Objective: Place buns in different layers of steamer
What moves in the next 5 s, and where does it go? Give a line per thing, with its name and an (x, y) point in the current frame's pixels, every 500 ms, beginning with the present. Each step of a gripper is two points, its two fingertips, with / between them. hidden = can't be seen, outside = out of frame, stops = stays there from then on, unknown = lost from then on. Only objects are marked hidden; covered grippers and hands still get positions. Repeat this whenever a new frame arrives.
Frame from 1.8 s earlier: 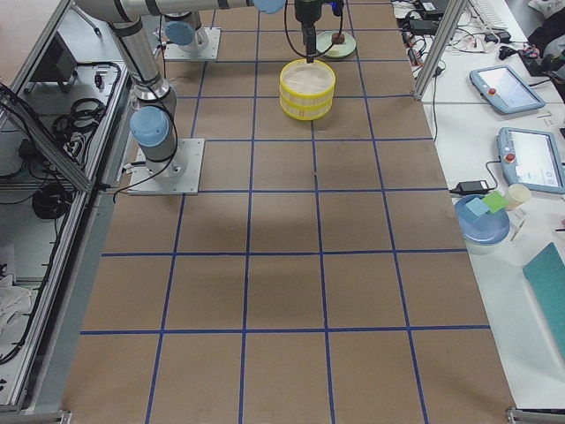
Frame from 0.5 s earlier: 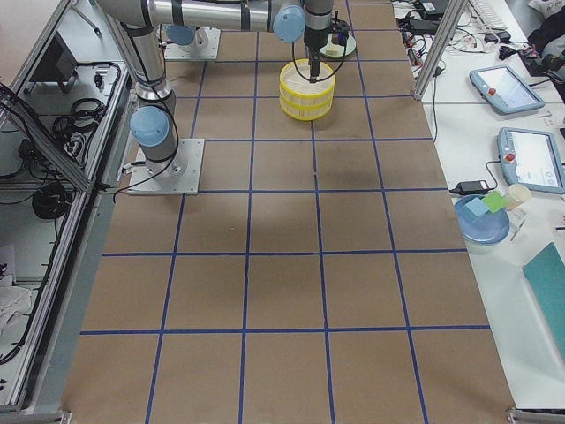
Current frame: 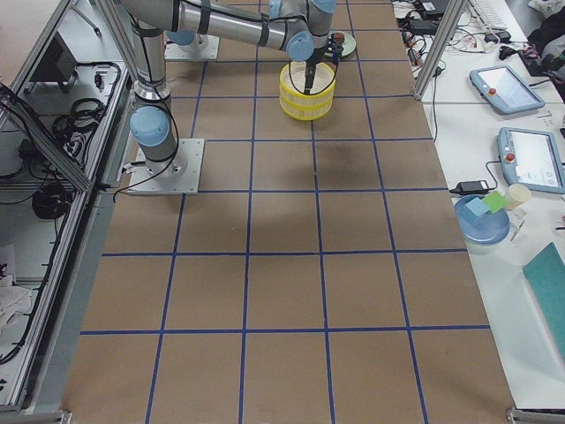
yellow steamer layer: (307, 83) (307, 83) (309, 77) (312, 71) (311, 94) (311, 117) (311, 129) stops
robot's left gripper: outside outside outside/(308, 3) (324, 5)/(325, 16) (337, 18)/(336, 30) (342, 37)/(341, 46) (339, 46)/(339, 54) (337, 47)/(336, 54) (335, 50)/(335, 52) (339, 40)/(339, 41) (339, 41)/(339, 42)
robot's right gripper: (308, 77)/(307, 93) (307, 90)/(305, 104) (305, 98)/(305, 101) (311, 86)/(311, 87) (322, 105)/(322, 107) (326, 140)/(327, 141) (323, 148)/(324, 150) stops

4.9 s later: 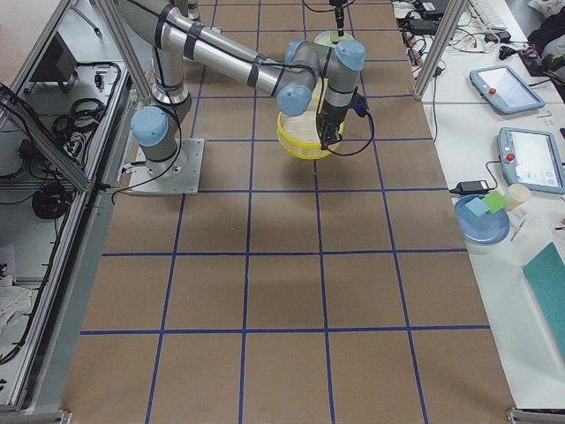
yellow steamer layer: (310, 131) (310, 131) (310, 131) (310, 131) (311, 125) (309, 109) (307, 91) (307, 81) stops
robot's left gripper: (340, 39)/(340, 40) (330, 60)/(330, 61) (319, 76)/(319, 77) (315, 80)/(315, 82) (319, 69)/(319, 74) (331, 37)/(329, 48) (337, 6)/(334, 18) (339, 12)/(336, 23) (339, 25)/(339, 36) (337, 30)/(339, 40) (337, 34)/(339, 43)
robot's right gripper: (323, 148)/(324, 150) (323, 148)/(324, 150) (323, 148)/(324, 149) (323, 148)/(324, 149) (321, 145)/(322, 147) (318, 126)/(319, 127) (310, 102)/(310, 103) stops

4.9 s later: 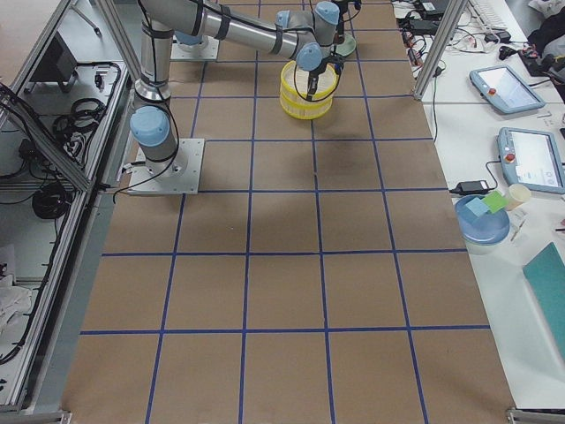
brown bun: (338, 39) (338, 39) (339, 37) (341, 35) (343, 32) (337, 40) (325, 55) (314, 69) (308, 76) stops
robot's left gripper: (337, 34)/(339, 43) (337, 38)/(339, 46) (337, 42)/(338, 47) (340, 40)/(340, 42) (343, 33)/(343, 35) (342, 40)/(342, 41) (328, 61)/(328, 61) (314, 70)/(314, 72) (313, 53)/(313, 60) (318, 29)/(318, 39) outside/(317, 6)
robot's right gripper: (308, 99)/(308, 100) (308, 98)/(308, 100) (308, 99)/(308, 100) (308, 93)/(308, 99) (311, 66)/(309, 80) (301, 40)/(299, 56) (309, 36)/(309, 53) (314, 41)/(312, 58) (309, 41)/(310, 59) stops

